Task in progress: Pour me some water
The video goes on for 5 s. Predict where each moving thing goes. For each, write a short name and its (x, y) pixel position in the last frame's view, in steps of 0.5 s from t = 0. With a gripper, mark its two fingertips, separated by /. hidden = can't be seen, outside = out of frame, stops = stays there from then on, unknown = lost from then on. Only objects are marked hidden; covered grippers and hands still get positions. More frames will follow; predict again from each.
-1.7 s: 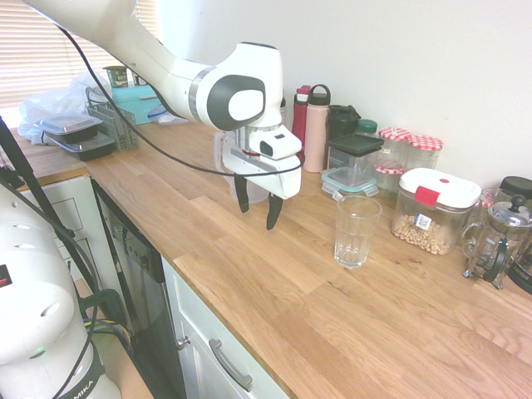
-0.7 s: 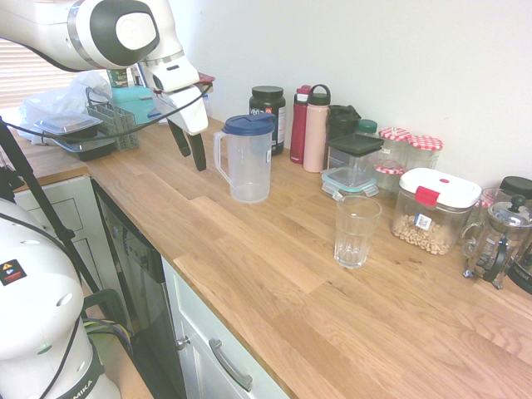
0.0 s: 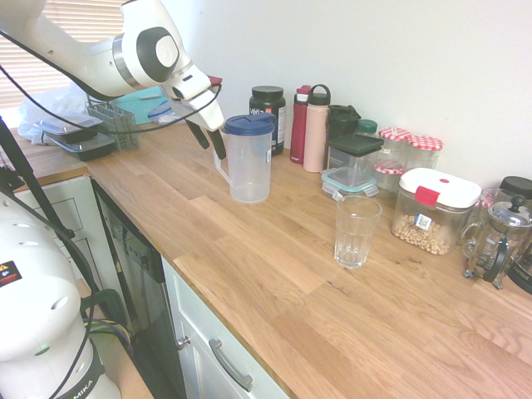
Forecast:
clear pitcher with blue lid: (248, 157) (248, 157) (249, 157) (251, 155) (245, 143) (244, 167) (313, 236) (366, 245) (404, 245) (414, 241) (409, 235)
gripper: (221, 153)/(206, 144) (235, 154)/(224, 147) (231, 153)/(226, 150) (231, 152)/(229, 151) (228, 139)/(225, 138) (232, 164)/(228, 163) (285, 238)/(278, 238) (394, 209)/(386, 209) (414, 209)/(407, 211) (415, 200)/(409, 202) (402, 191)/(396, 193)

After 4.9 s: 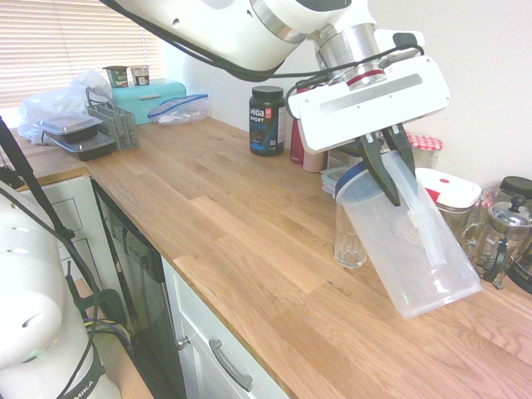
clear pitcher with blue lid: (406, 234) (418, 240) (430, 247) (360, 216) (291, 185) (209, 132) (226, 139) (247, 151) (250, 150) (254, 149) (255, 151)
gripper: (406, 189)/(400, 192) (411, 191)/(404, 193) (431, 222)/(423, 221) (382, 250)/(375, 247) (286, 189)/(282, 187) (177, 125)/(174, 124) (207, 135)/(205, 134) (227, 145)/(225, 144) (231, 145)/(229, 144) (234, 144)/(232, 143) (236, 148)/(234, 147)

